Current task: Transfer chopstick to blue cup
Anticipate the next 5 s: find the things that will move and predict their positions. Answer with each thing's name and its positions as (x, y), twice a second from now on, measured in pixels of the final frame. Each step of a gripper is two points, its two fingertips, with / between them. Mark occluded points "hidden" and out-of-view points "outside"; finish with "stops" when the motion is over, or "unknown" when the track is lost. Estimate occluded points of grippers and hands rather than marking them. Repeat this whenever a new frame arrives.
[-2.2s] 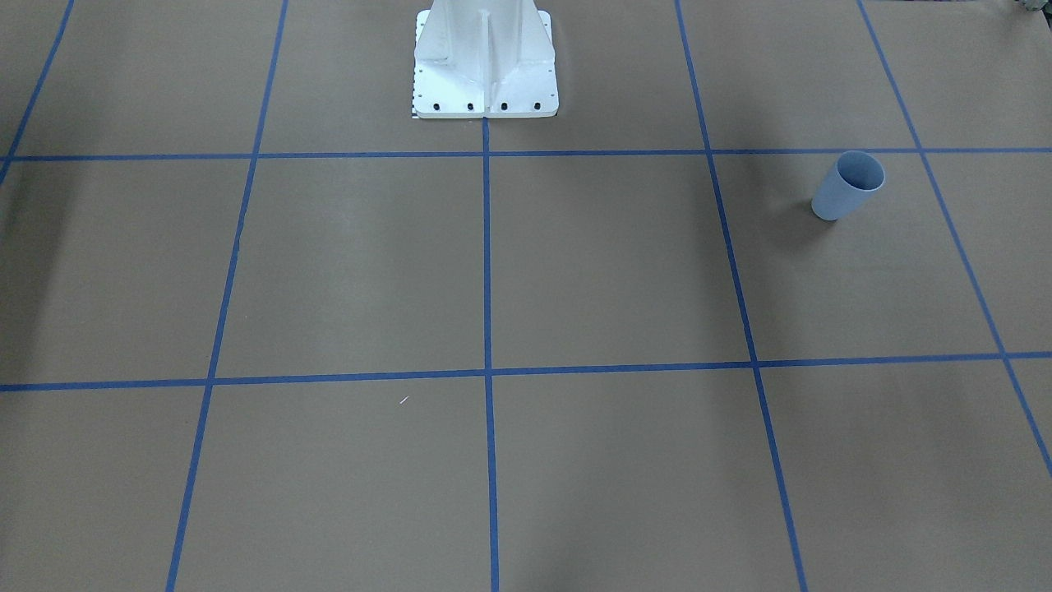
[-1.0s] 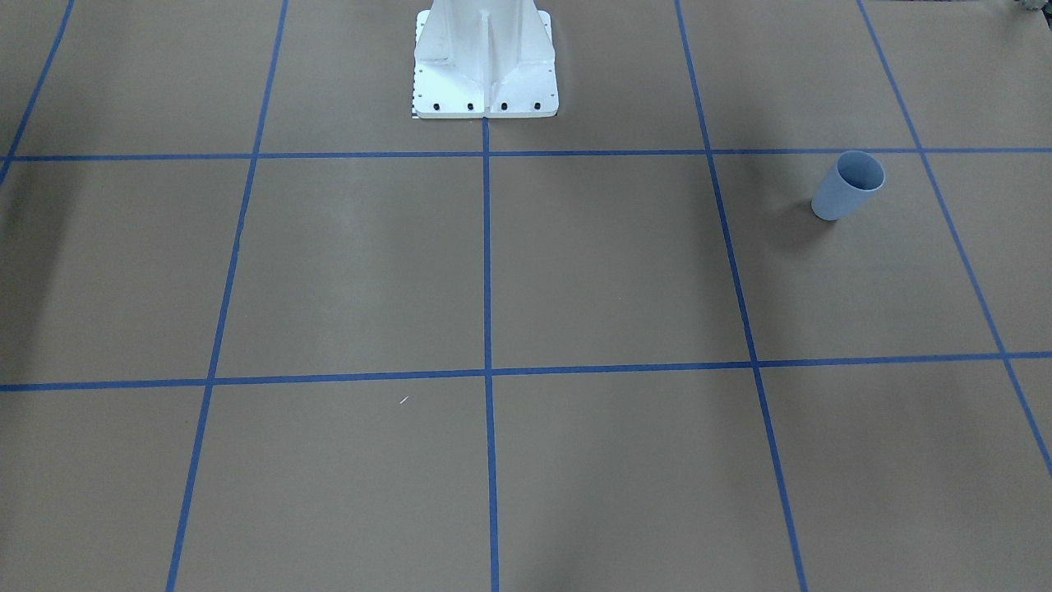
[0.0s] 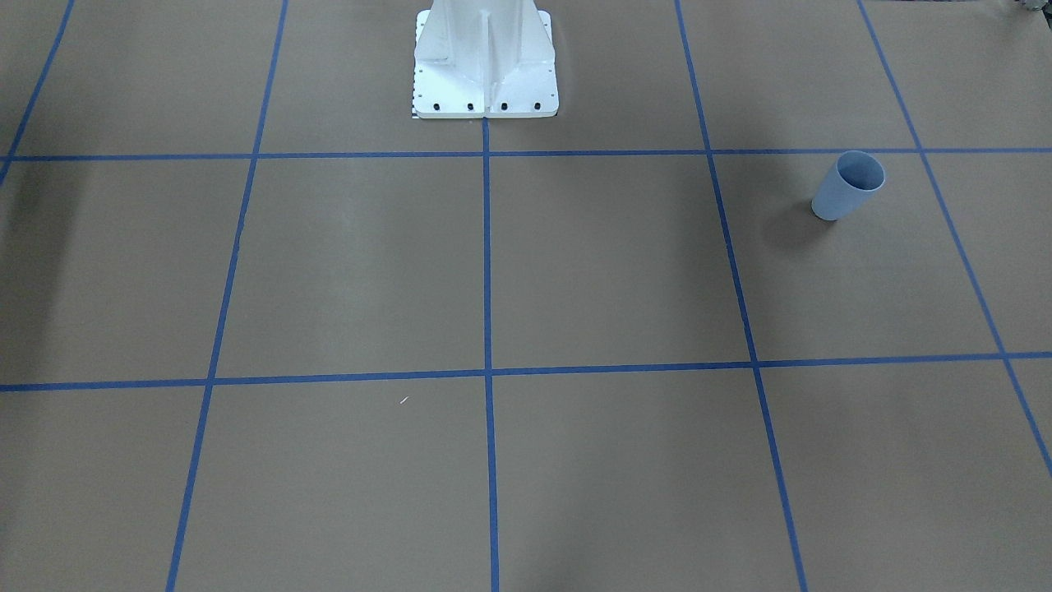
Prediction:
blue cup: (847, 186) (847, 186) (847, 186) (847, 186) (847, 186) (842, 180) (825, 178) (733, 209) (630, 248) (522, 291) (493, 299)
robot's left gripper: outside outside/(1005, 189) (972, 171)/(924, 169) (933, 170)/(885, 165) (900, 176)/(854, 171) (879, 182)/(858, 180) (861, 170)/(859, 170) (776, 202)/(774, 202) (633, 236)/(631, 236) (537, 282)/(534, 282) (518, 286)/(515, 287)

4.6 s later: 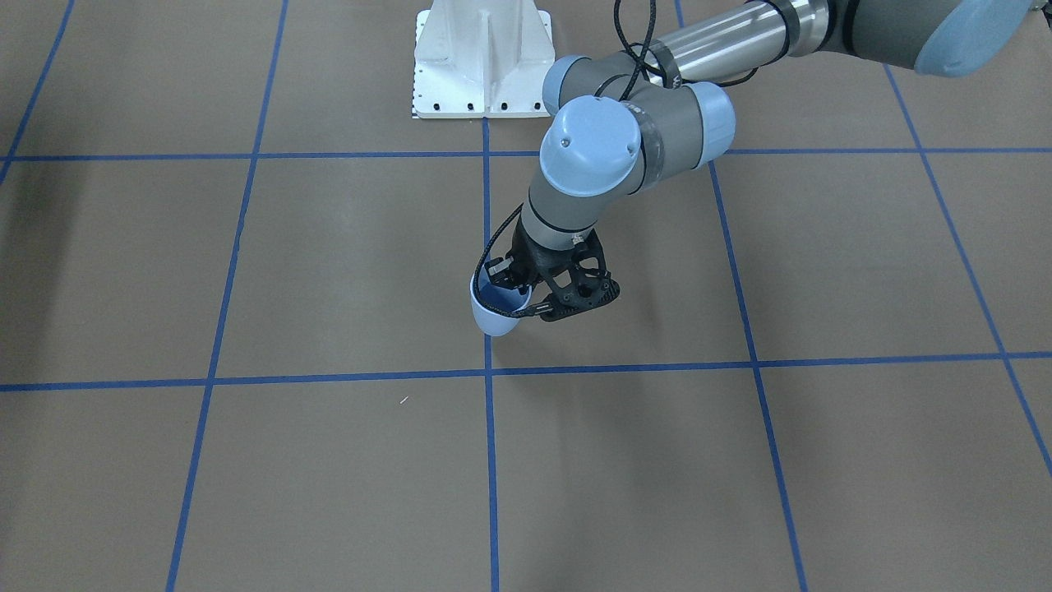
robot's left gripper: (527, 286)/(524, 287) (517, 286)/(515, 286) (514, 286)/(510, 286) (528, 278)/(490, 285) (575, 263)/(512, 274) (615, 215)/(550, 224) (639, 190)/(574, 198) stops

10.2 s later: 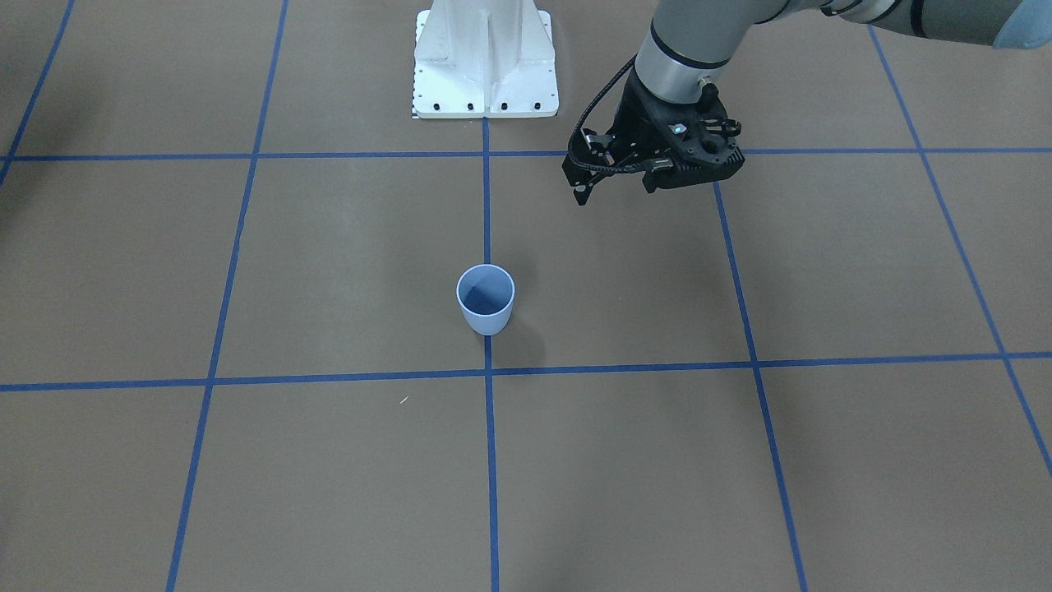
pink chopstick: hidden hidden hidden hidden (112, 270) (212, 272) (337, 274) (431, 278) (448, 284) (466, 290) (478, 305)
robot's left gripper: (645, 190)/(582, 200) (645, 191)/(582, 201) (645, 191)/(582, 201) (666, 201)/(601, 210) (761, 234)/(692, 240) (903, 248)/(831, 249) (988, 252)/(913, 250) (995, 252)/(920, 251) (1003, 255)/(928, 255) stops
robot's right gripper: outside outside outside outside (7, 284)/outside (244, 276)/(235, 279) (378, 280)/(369, 282) (433, 291)/(424, 293) (468, 296)/(460, 298) (476, 294)/(468, 296) (481, 293)/(471, 295)

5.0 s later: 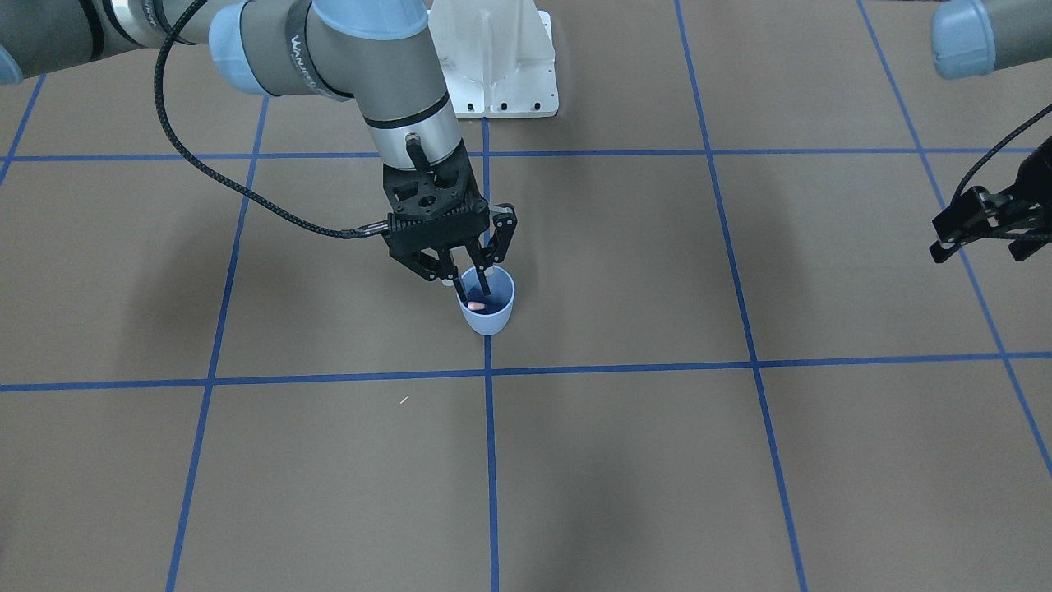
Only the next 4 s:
robot's left gripper: (1011, 256)/(937, 257) (1026, 254)/(953, 254) outside/(1017, 241) outside outside outside outside outside outside
robot's right gripper: (483, 292)/(470, 295) (504, 271)/(435, 291) (364, 256)/(278, 274) (73, 258)/outside outside outside outside outside outside

